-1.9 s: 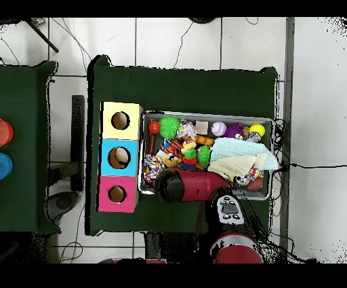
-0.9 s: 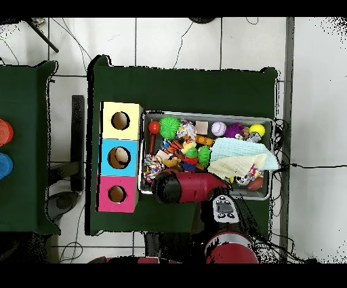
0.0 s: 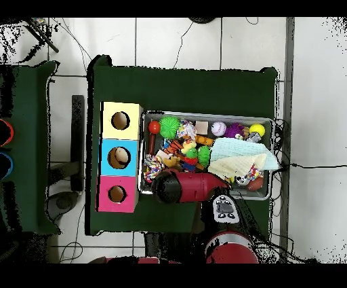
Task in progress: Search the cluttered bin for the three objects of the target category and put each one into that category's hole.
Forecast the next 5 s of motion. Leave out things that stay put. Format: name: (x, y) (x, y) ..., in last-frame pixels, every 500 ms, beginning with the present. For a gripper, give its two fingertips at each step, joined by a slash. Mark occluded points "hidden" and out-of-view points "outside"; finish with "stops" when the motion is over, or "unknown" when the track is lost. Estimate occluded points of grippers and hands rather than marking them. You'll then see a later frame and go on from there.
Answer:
gripper: (174, 171)/(184, 171) (175, 171)/(185, 171) (176, 170)/(185, 169) (175, 173)/(185, 171) (165, 178)/(175, 174) (161, 181)/(170, 177) (162, 184)/(171, 179) (172, 181)/(181, 176) (179, 180)/(188, 175) (175, 178)/(183, 173) (170, 175)/(179, 169)

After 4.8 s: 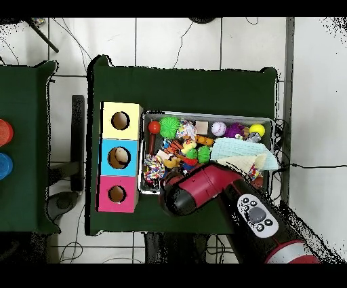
gripper: (172, 176)/(180, 170) (170, 174)/(178, 168) (173, 178)/(182, 172) (180, 180)/(188, 174) (177, 184)/(185, 178) (176, 185)/(182, 178) (174, 185)/(180, 178) (173, 185)/(179, 178) (174, 187)/(179, 179) (176, 188)/(181, 179) (172, 190)/(177, 181)

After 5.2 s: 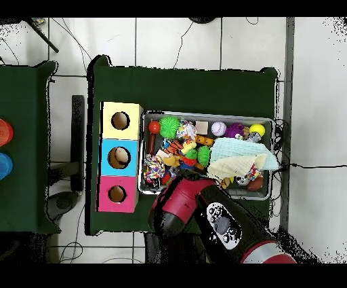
grey plush toy: (175, 173) (175, 173) (175, 173) (175, 173) (175, 173) (177, 172) (179, 170) (182, 169) stops
gripper: (172, 190)/(177, 182) (174, 189)/(179, 181) (177, 184)/(182, 175) (173, 181)/(176, 172) (173, 183)/(175, 173) (172, 186)/(175, 177) (172, 185)/(175, 176) (172, 185)/(175, 176) (175, 186)/(179, 177) (176, 185)/(180, 176) (177, 184)/(182, 175)

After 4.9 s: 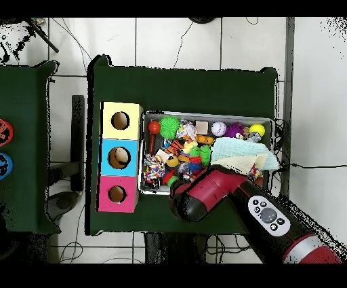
gripper: (177, 184)/(182, 175) (182, 179)/(187, 170) (184, 178)/(189, 169) (181, 180)/(186, 172) (179, 180)/(183, 172) (176, 180)/(181, 172) (178, 180)/(182, 171) (178, 179)/(183, 170) (179, 177)/(183, 168) (180, 175)/(184, 166) (180, 171)/(184, 163)

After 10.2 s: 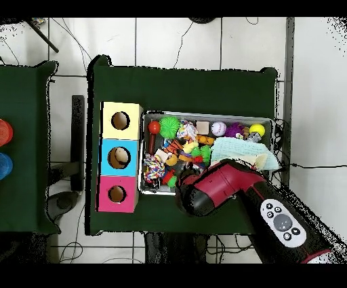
grey plush toy: (188, 168) (194, 165) (198, 164) (198, 166) (195, 171) hidden hidden hidden hidden hidden hidden
gripper: (187, 169)/(188, 167) (190, 166)/(192, 165) (196, 161)/(198, 159) (196, 165)/(198, 164) (194, 174)/(195, 173) (195, 175)/(197, 174) (203, 176)/(205, 175) (208, 175)/(210, 174) (209, 175)/(211, 174) (192, 172)/(194, 171) (172, 172)/(174, 171)

